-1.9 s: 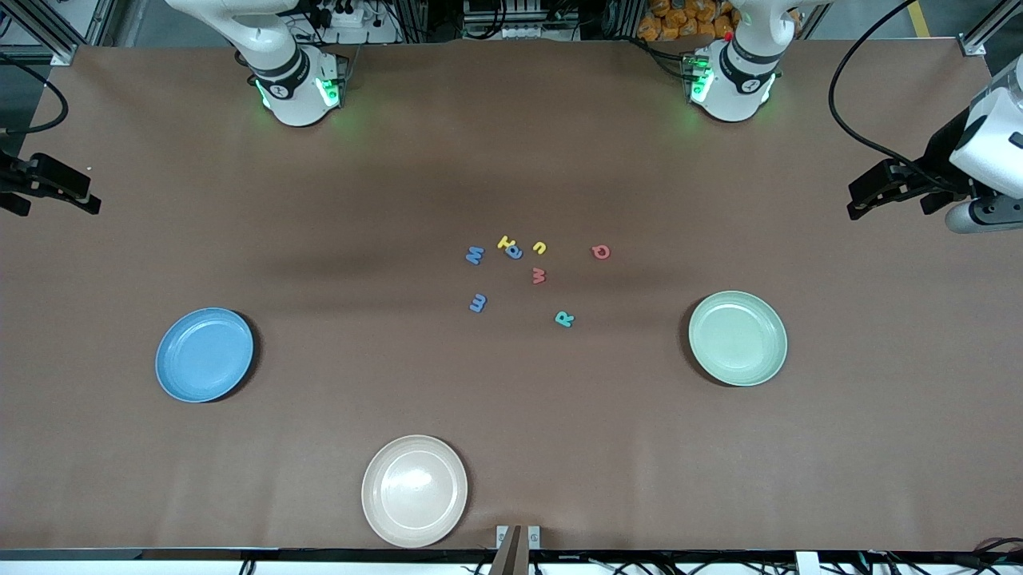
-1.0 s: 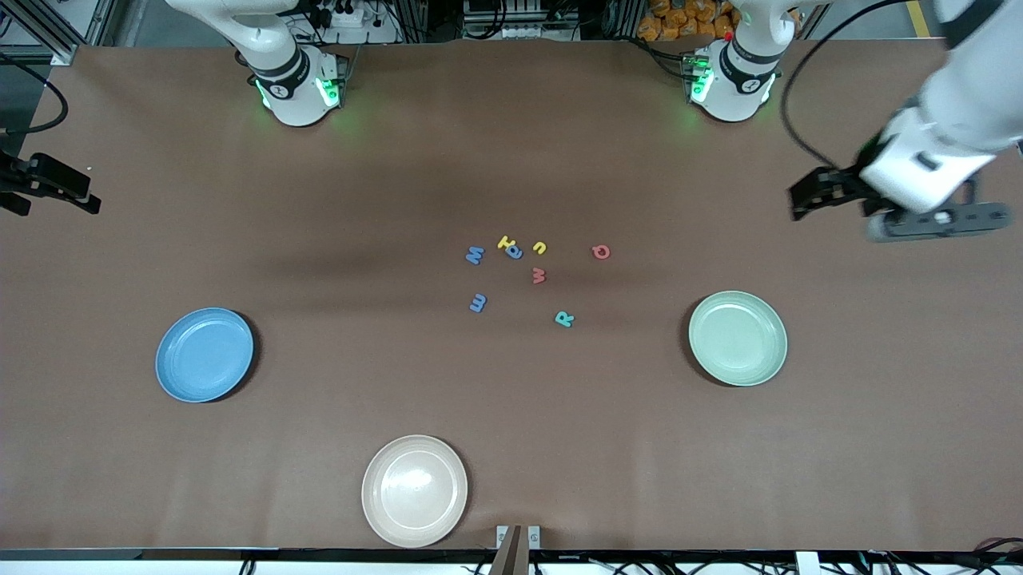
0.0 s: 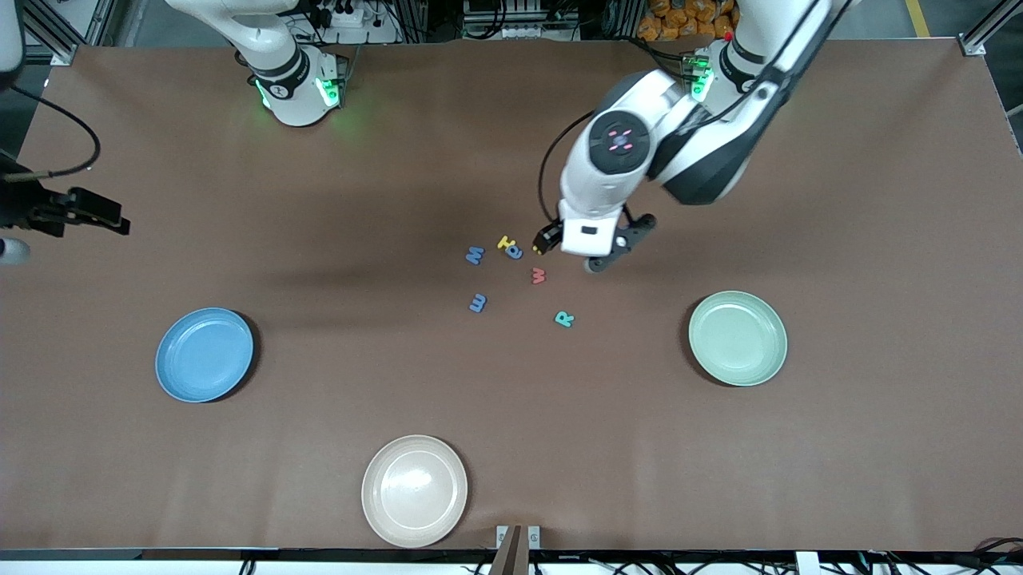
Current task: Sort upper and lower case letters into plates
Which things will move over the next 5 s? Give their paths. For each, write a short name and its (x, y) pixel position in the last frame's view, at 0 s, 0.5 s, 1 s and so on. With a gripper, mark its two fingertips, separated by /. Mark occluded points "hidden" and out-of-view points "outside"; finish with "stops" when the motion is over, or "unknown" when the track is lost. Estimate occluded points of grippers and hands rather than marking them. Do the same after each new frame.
robot's left gripper: (550, 245)/(587, 216) (517, 253)/(544, 220) (514, 254)/(535, 223) (511, 258)/(531, 229) (510, 259)/(529, 230) (502, 252)/(522, 225) (498, 253)/(519, 227) (496, 253)/(516, 229) stops
robot's right gripper: (67, 231)/(127, 229) (122, 280)/(177, 276) (202, 303)/(253, 294) (260, 321)/(306, 311) (310, 318)/(353, 307) (320, 321)/(363, 312) (331, 323)/(374, 316) stops

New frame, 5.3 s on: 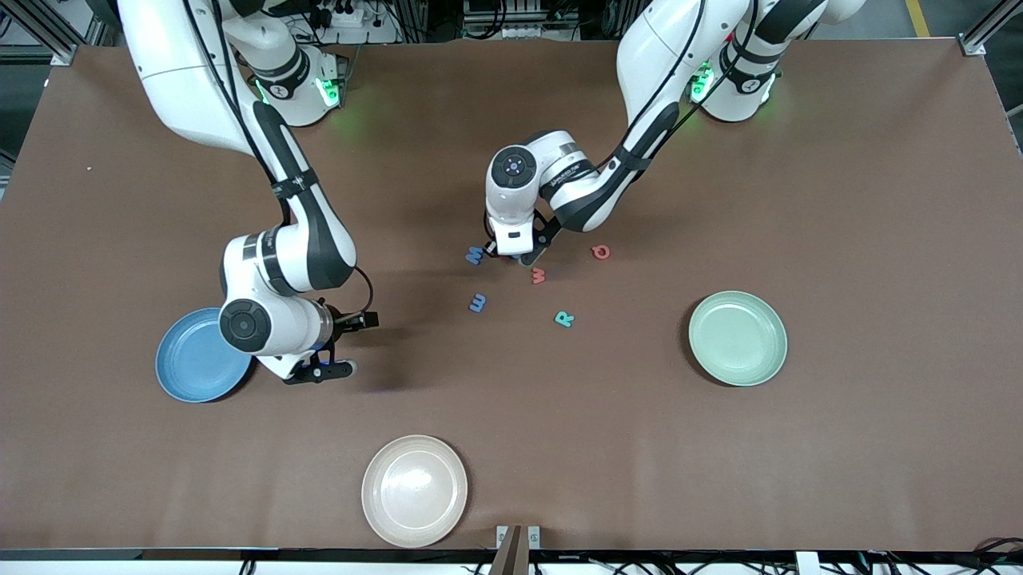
robot's left gripper: (501, 251)/(510, 240) (495, 255)/(503, 245) (506, 259)/(515, 248) (577, 300)/(590, 290) (688, 326)/(704, 320) (738, 329)/(754, 324) (731, 341)/(764, 331) (710, 342)/(755, 332) (713, 342)/(760, 332) (717, 339)/(765, 329) (697, 333)/(746, 323)
robot's right gripper: (327, 328)/(369, 322) (327, 328)/(369, 322) (346, 330)/(388, 321) (414, 312)/(455, 298) (495, 271)/(533, 252) (524, 263)/(550, 236) (525, 275)/(547, 246) (523, 269)/(547, 241) (527, 264)/(550, 236) (534, 258)/(548, 241) (533, 255)/(540, 246)

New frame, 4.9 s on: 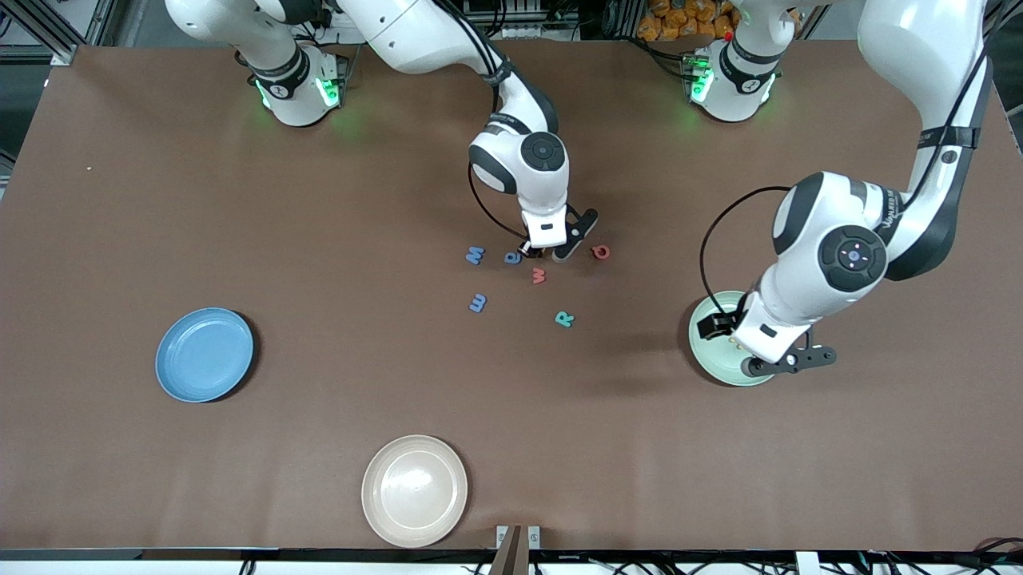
robot's left gripper: (709, 336)/(757, 327) (656, 321)/(703, 308) (557, 281)/(605, 272) (475, 255)/(520, 261) (453, 238)/(492, 255) (454, 246)/(490, 263) (453, 246)/(486, 263) (453, 249)/(484, 264) (454, 251)/(481, 264) (460, 251)/(485, 261) (466, 252)/(482, 257)
robot's right gripper: (537, 254)/(544, 245) (508, 269)/(517, 261) (389, 325)/(402, 320) (266, 354)/(280, 351) (198, 354)/(212, 352) (186, 339)/(199, 337) (182, 339)/(205, 335) (191, 342)/(235, 331) (240, 338)/(283, 325) (255, 336)/(297, 323) (254, 336)/(297, 323)

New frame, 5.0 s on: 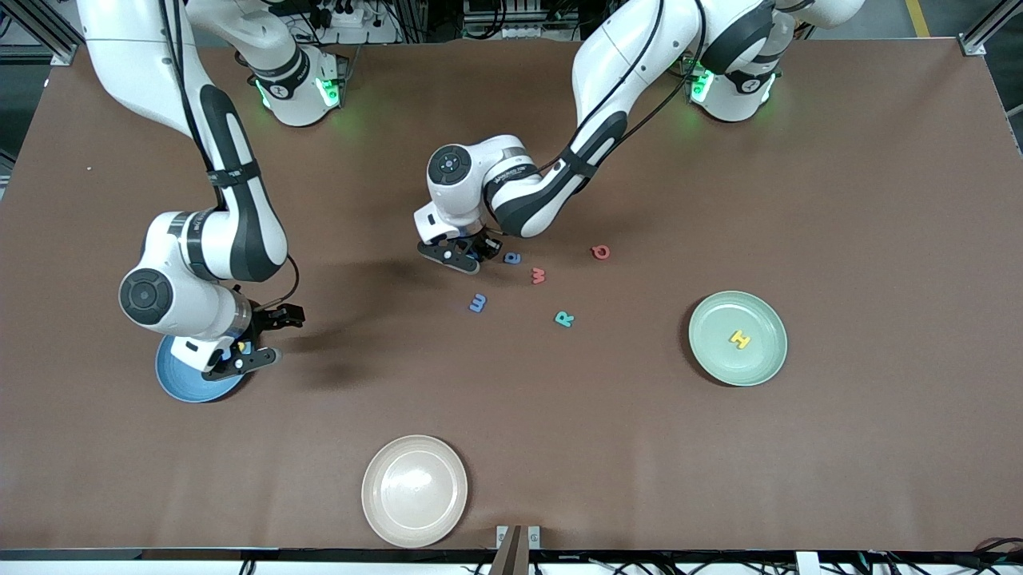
robot's left gripper: (467, 252)/(481, 257) (482, 263)/(496, 267) (557, 286)/(575, 286) (641, 319)/(660, 316) (713, 330)/(730, 325) (749, 333)/(764, 328) (735, 335)/(764, 326) (728, 340)/(773, 327) (697, 335)/(740, 315) (647, 330)/(688, 309) (578, 329)/(612, 300)
robot's right gripper: (254, 336)/(297, 323) (255, 336)/(297, 323) (285, 331)/(328, 319) (384, 316)/(426, 303) (475, 285)/(516, 276) (512, 271)/(552, 265) (521, 272)/(560, 267) (525, 274)/(554, 270) (535, 278)/(547, 276) (507, 304)/(519, 303) (452, 333)/(465, 333)

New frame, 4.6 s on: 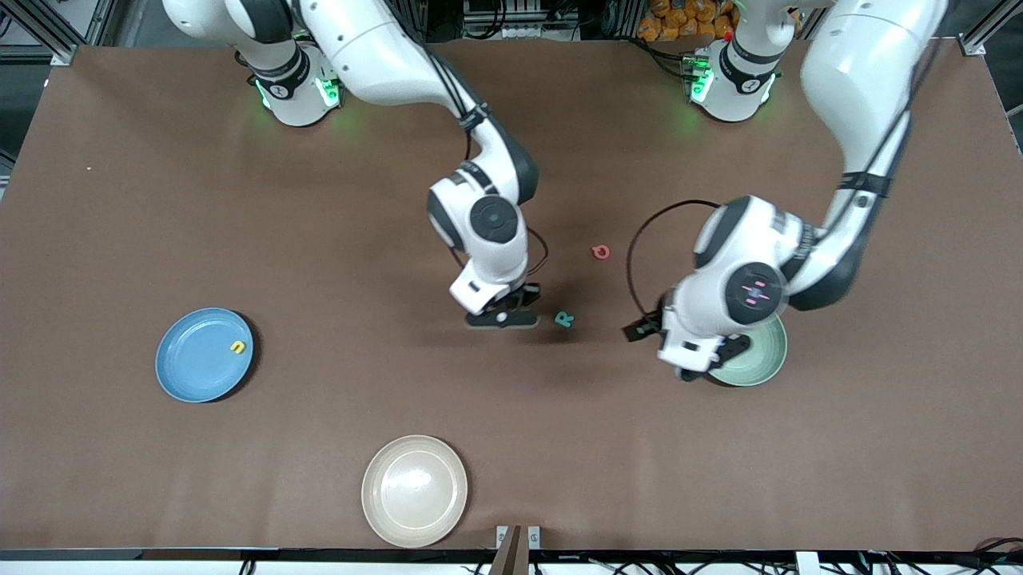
robot's left gripper: (633, 330)/(674, 307) (572, 330)/(604, 300) (548, 335)/(571, 302) (552, 339)/(572, 306) (553, 336)/(570, 308) (555, 330)/(565, 315) (583, 343)/(591, 334) (666, 341)/(678, 334) (728, 330)/(741, 325) (738, 324)/(751, 320) (735, 324)/(748, 319)
robot's right gripper: (498, 309)/(510, 309) (445, 334)/(459, 333) (372, 341)/(385, 339) (329, 333)/(342, 332) (270, 324)/(283, 323) (203, 320)/(216, 319) (189, 330)/(217, 326) (205, 335)/(250, 331) (289, 324)/(331, 328) (373, 304)/(413, 316) (462, 287)/(497, 305)

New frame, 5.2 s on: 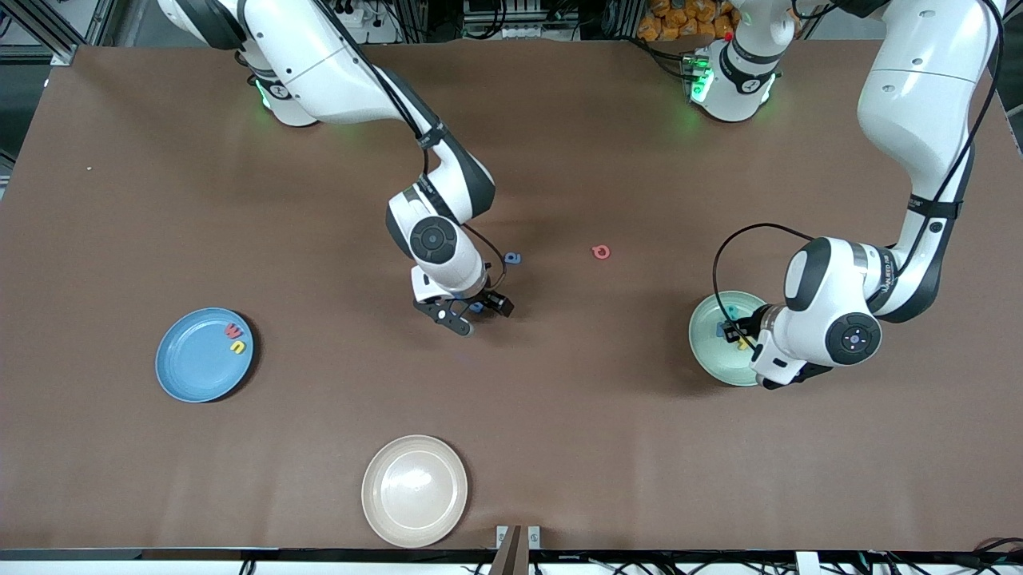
blue letter m: (478, 303) (477, 304) (476, 305) (471, 312) hidden hidden hidden (189, 337) (191, 338) hidden hidden
robot's left gripper: (729, 326)/(755, 317) (697, 328)/(740, 313) (644, 299)/(685, 278) (617, 279)/(653, 257) (592, 262)/(625, 241) (590, 260)/(621, 239) (589, 262)/(618, 240) (590, 263)/(614, 242) (590, 262)/(610, 244) (594, 263)/(605, 254) (614, 288)/(626, 279)
robot's right gripper: (466, 291)/(500, 311) (459, 295)/(493, 313) (466, 297)/(493, 310) (472, 305)/(482, 310) (434, 319)/(445, 323) (339, 323)/(352, 325) (216, 329)/(230, 327) (163, 333)/(182, 328) (146, 338)/(193, 326) (196, 340)/(241, 330) (267, 336)/(311, 325)

